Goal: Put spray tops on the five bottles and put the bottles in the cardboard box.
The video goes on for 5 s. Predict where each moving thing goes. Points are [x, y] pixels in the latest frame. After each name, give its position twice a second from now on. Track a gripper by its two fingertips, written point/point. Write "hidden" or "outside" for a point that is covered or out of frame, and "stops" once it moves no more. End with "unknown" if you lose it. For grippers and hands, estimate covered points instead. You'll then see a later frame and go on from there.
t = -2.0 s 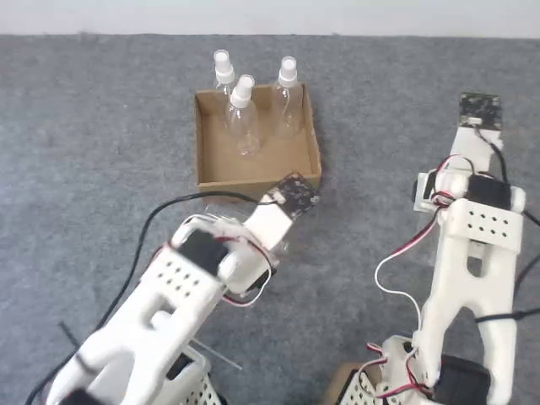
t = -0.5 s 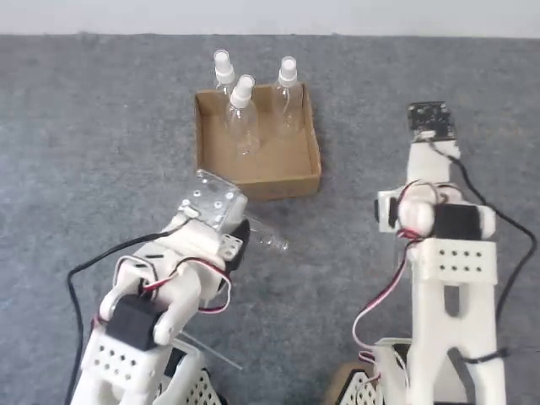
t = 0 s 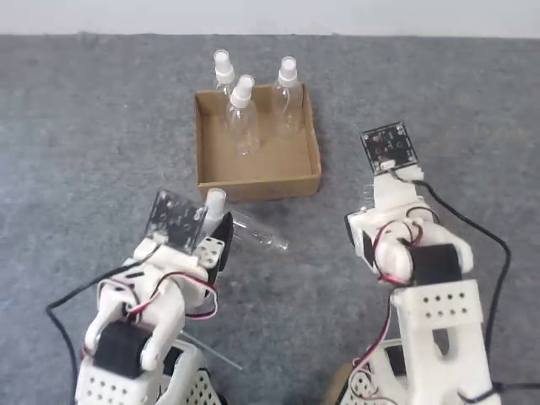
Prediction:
white spray top: [214, 208] [193, 199] [176, 184] [158, 173] [155, 171] [161, 171] [168, 171] [181, 175] [197, 182] [214, 189] [227, 200]
clear plastic bottle: [378, 211] [360, 217] [346, 221] [331, 222] [313, 226] [295, 234] [277, 242] [270, 246] stops
left gripper: [203, 208]/[229, 212] [181, 194]/[211, 196] [160, 178]/[195, 174] [140, 169]/[180, 158] [136, 167]/[178, 154] [144, 168]/[185, 155] [152, 169]/[191, 156] [166, 171]/[204, 161] [183, 176]/[220, 170] [201, 180]/[236, 178] [216, 185]/[249, 186]
right gripper: [355, 214]/[391, 202] [337, 217]/[372, 201] [324, 223]/[357, 203] [308, 224]/[341, 202] [289, 228]/[320, 204] [271, 239]/[299, 212] [252, 250]/[278, 219] [245, 254]/[270, 222] stops

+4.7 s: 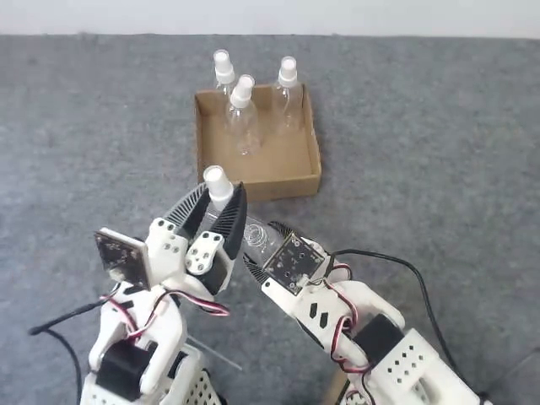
white spray top: [221, 192] [231, 206] [241, 220] [247, 229] [247, 230] [247, 234] [249, 235] [250, 236] [251, 234] [252, 233] [263, 236]
left gripper: [208, 181]/[242, 181] [221, 187]/[253, 190] [235, 192]/[265, 198] [244, 197]/[256, 203] [247, 199]/[259, 205] [249, 203]/[279, 216] [222, 195]/[253, 204] [195, 187]/[226, 192] [176, 181]/[208, 181] [192, 187]/[222, 187] [223, 194]/[252, 203]

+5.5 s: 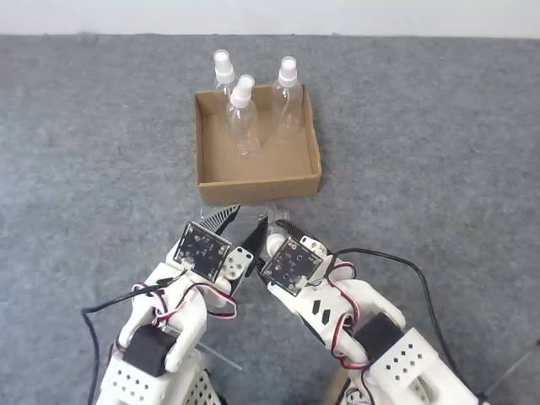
white spray top: [276, 244] hidden hidden hidden [298, 214] [295, 197] hidden hidden hidden hidden hidden
clear plastic bottle: [278, 239] [285, 239] [292, 240] [294, 237] [293, 220] [289, 193] [263, 161] [234, 141] [222, 137] [222, 143] hidden
clear bottle with spray top: [244, 119] [244, 119] [244, 119] [244, 119] [244, 119] [244, 119] [244, 119] [244, 119] [244, 119] [243, 116] [244, 106]
left gripper: [240, 205]/[267, 216] [215, 201]/[244, 208] [190, 197]/[220, 200] [151, 200]/[182, 198] [128, 206]/[157, 199] [105, 208]/[134, 197] [99, 208]/[127, 196] stops
right gripper: [255, 254]/[276, 220] [263, 253]/[287, 220] [272, 253]/[299, 220] [275, 248]/[304, 217] [270, 230]/[302, 198] [263, 199]/[298, 167] [237, 163]/[272, 137] [211, 142]/[244, 121] [206, 145]/[236, 123] [208, 154]/[237, 132] [208, 157]/[238, 135]

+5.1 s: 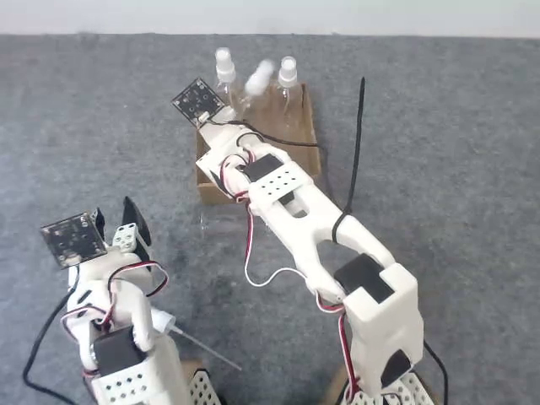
clear bottle with spray top: [245, 104] [256, 85] [258, 95] [258, 95] [258, 95] [258, 95] [258, 95] [258, 95] [259, 94] [260, 90] [256, 98]
clear bottle with spray top: [287, 100] [292, 88] [289, 92] stops
right gripper: [208, 158]/[238, 136] [205, 164]/[248, 119] [204, 165]/[249, 122] [211, 152]/[262, 106] [245, 148]/[289, 106] [262, 142]/[304, 108] [262, 146]/[301, 115] [261, 151]/[299, 122] [261, 154]/[298, 127] [263, 157]/[299, 131] [263, 160]/[296, 136]

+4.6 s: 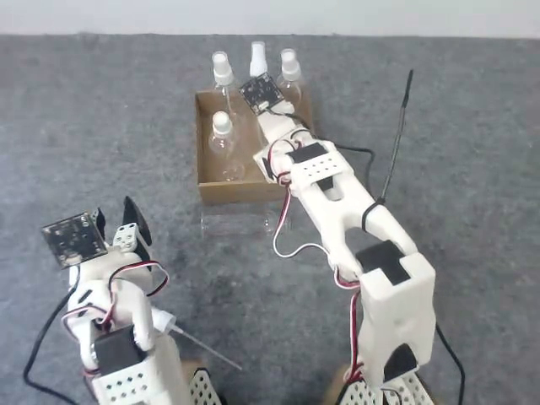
white spray top: [223, 127] [222, 129] [219, 126] [215, 116] [219, 126] stops
clear plastic bottle: [227, 153] [227, 155] [224, 151] [220, 142] [223, 151] stops
clear bottle with spray top: [260, 89] [255, 100] [247, 100] [242, 94] [249, 114] stops
clear bottle with spray top: [227, 94] [227, 95] [224, 91] [221, 84] [219, 94] stops
cardboard box: [257, 143] [257, 144] [255, 141] [251, 133] [251, 141] stops
right gripper: [264, 158]/[299, 132] [263, 160]/[295, 138] [262, 157]/[294, 135] [256, 149]/[289, 127] [262, 152]/[293, 131] [262, 147]/[294, 126] [265, 142]/[298, 121] [263, 153]/[298, 131] [257, 173]/[294, 149] [249, 180]/[294, 173] [232, 197]/[278, 203]

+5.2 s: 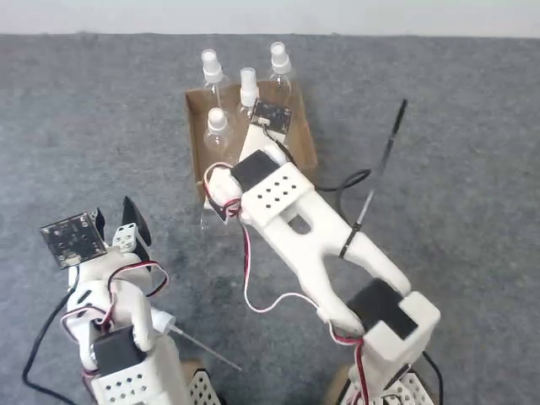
clear plastic bottle: [244, 222] hidden hidden hidden [305, 272] [303, 272] hidden hidden hidden hidden hidden
right gripper: [223, 206]/[268, 215] [238, 222]/[289, 234] [254, 238]/[310, 254] [264, 251]/[323, 263] [281, 260]/[338, 264] [284, 261]/[334, 259] [288, 267]/[331, 254] [292, 271]/[328, 249] [290, 265]/[323, 240] [288, 266]/[314, 240] [286, 275]/[310, 248]

